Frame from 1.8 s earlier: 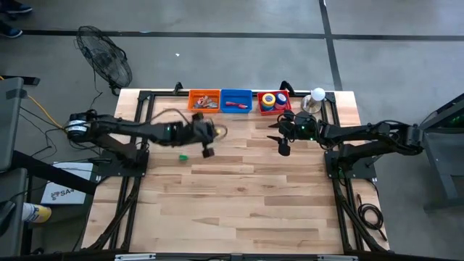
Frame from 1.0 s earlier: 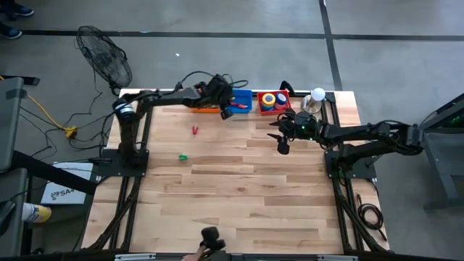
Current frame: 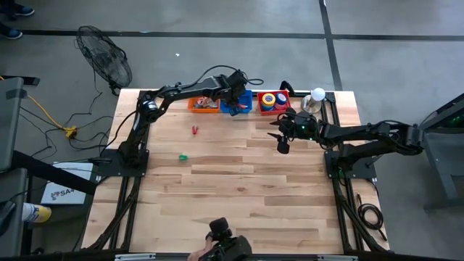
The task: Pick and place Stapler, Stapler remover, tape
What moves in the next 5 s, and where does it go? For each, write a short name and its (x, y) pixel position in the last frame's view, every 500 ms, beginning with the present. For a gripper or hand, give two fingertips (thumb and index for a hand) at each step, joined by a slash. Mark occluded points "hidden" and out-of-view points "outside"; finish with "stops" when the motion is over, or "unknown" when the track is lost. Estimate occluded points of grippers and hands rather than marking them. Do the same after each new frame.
operator's hand: (212, 249)/(210, 237) (209, 248)/(206, 235) (184, 259)/(181, 252) outside outside outside outside outside outside outside outside
robot's left gripper: (232, 96)/(234, 100) (229, 95)/(232, 101) (210, 99)/(213, 106) (193, 113)/(197, 119) (188, 125)/(195, 128) (189, 128)/(196, 129) (190, 127)/(200, 129) (190, 129)/(200, 131) (192, 130)/(200, 131) (196, 131)/(199, 132) (206, 128)/(209, 129)

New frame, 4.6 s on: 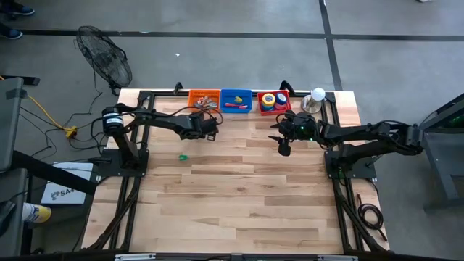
robot's left gripper: (196, 131)/(199, 132) (211, 124)/(214, 126) (227, 102)/(230, 104) (229, 97)/(232, 99) (230, 97)/(233, 99) (229, 96)/(234, 100) (221, 99)/(226, 104) (202, 118)/(206, 123) (193, 136)/(196, 142) (183, 146)/(185, 153) (183, 147)/(188, 158)

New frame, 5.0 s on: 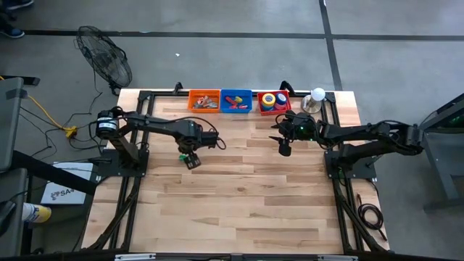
small green stapler: (183, 157) (183, 157) hidden hidden hidden hidden hidden hidden (231, 99) hidden hidden
robot's left gripper: (183, 147)/(188, 158) (181, 151)/(186, 162) (181, 154)/(183, 165) (182, 154)/(182, 164) (182, 156)/(183, 162) (183, 158)/(183, 160) (209, 148)/(209, 151) (229, 114)/(230, 116) (230, 98)/(231, 101) (233, 98)/(234, 100) (232, 95)/(235, 103)

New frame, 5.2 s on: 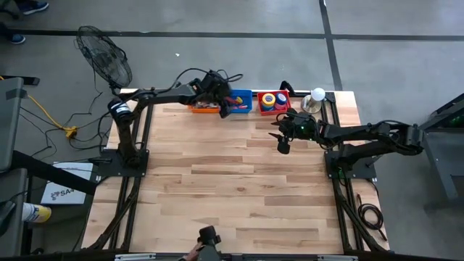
robot's left gripper: (231, 95)/(234, 104) (225, 112)/(226, 121) (209, 123)/(212, 132) (194, 130)/(197, 140) (188, 129)/(191, 138) (183, 127)/(187, 136) (182, 127)/(186, 135) (182, 127)/(186, 135) (177, 125)/(184, 133) (186, 145)/(187, 156) (186, 150)/(186, 161)
robot's right gripper: (269, 133)/(271, 125) (269, 133)/(271, 125) (272, 127)/(275, 118) (280, 130)/(282, 121) (283, 130)/(284, 121) (289, 131)/(290, 122) (288, 138)/(290, 129) (291, 143)/(292, 134) (289, 144)/(291, 135) (289, 150)/(289, 141) (290, 153)/(289, 144)

